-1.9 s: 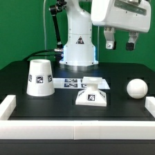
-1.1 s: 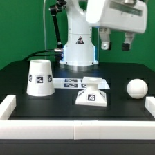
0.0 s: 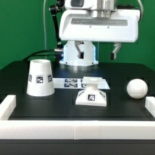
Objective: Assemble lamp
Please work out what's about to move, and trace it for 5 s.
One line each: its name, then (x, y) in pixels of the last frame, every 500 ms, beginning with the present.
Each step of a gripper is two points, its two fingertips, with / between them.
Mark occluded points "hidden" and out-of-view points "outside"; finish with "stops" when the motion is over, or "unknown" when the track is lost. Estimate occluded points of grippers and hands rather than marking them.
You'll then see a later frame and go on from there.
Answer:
white lamp base: (91, 93) (91, 93) (91, 93) (91, 93) (91, 93) (92, 93) (93, 94) (106, 101) (119, 109) (127, 112) (134, 113)
gripper: (83, 59)/(110, 59) (85, 62)/(111, 62) (77, 75)/(103, 74) (79, 80)/(105, 80) (80, 82)/(105, 82) (83, 82)/(103, 82) (83, 82)/(103, 82) (96, 89)/(117, 88) (106, 97)/(129, 96) (121, 104)/(145, 102) (132, 104)/outside

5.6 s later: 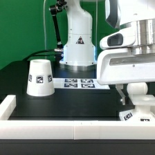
gripper: (129, 104)/outside (122, 83)/(152, 82) (128, 82)/outside (123, 81)/(150, 80) (123, 80)/(149, 81) (123, 79)/(149, 80) (124, 81)/(150, 81) (127, 85)/(152, 86) (126, 86)/(150, 87) (125, 88)/(148, 90) (126, 89)/(145, 90)

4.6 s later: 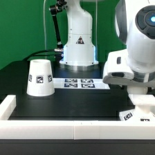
white lamp bulb: (137, 89) (135, 89) (132, 79) (130, 74) (130, 66) (132, 57) (130, 59) (134, 57) (135, 56) (138, 59) (143, 63)
gripper: (125, 89)/(148, 90) (125, 89)/(145, 90) (121, 80)/(142, 80) (119, 77)/(142, 76) (117, 68)/(141, 66) (119, 59)/(144, 56) (116, 56)/(141, 54) (120, 55)/(145, 54) (121, 51)/(146, 51) (126, 57)/(150, 57) (129, 58)/(153, 59)

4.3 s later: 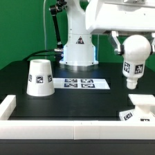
white lamp bulb: (136, 58) (141, 62) (146, 65) (148, 69) (147, 74) (147, 77) stops
gripper: (123, 54)/(146, 54) (128, 58)/(152, 59) (135, 60)/outside (135, 62)/outside (135, 68)/outside (135, 70)/outside (132, 71)/outside (134, 64)/outside (133, 61)/outside (132, 68)/outside (132, 71)/outside

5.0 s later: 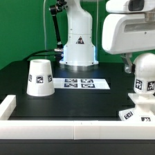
gripper: (132, 71)/outside (131, 71)/outside (134, 70)/outside (133, 70)/outside (133, 68)/outside (135, 68)/outside (138, 67)/outside (132, 68)/outside (130, 70)/outside (134, 71)/outside (141, 72)/outside

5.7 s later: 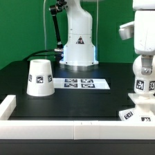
gripper: (147, 73)/(150, 67) (145, 73)/(149, 67) (140, 72)/(151, 68) (136, 71)/outside (133, 71)/outside (133, 70)/outside (131, 70)/outside (130, 71)/outside (135, 72)/outside (139, 74)/outside (146, 75)/(148, 69)

